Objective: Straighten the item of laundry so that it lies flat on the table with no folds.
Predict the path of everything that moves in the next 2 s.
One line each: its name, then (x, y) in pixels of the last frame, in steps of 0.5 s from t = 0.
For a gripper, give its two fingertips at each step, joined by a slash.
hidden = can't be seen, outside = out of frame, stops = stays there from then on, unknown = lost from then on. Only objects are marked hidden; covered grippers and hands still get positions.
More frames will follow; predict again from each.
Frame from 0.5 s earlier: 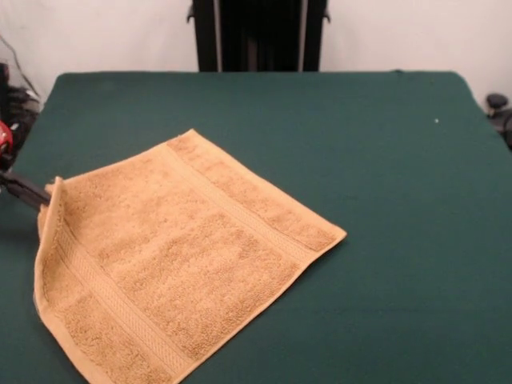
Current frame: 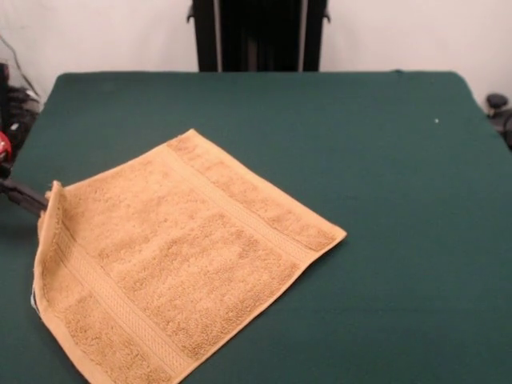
gripper: (46, 213)/(46, 214) (43, 206)/(36, 224) (36, 208)/(28, 227) outside outside

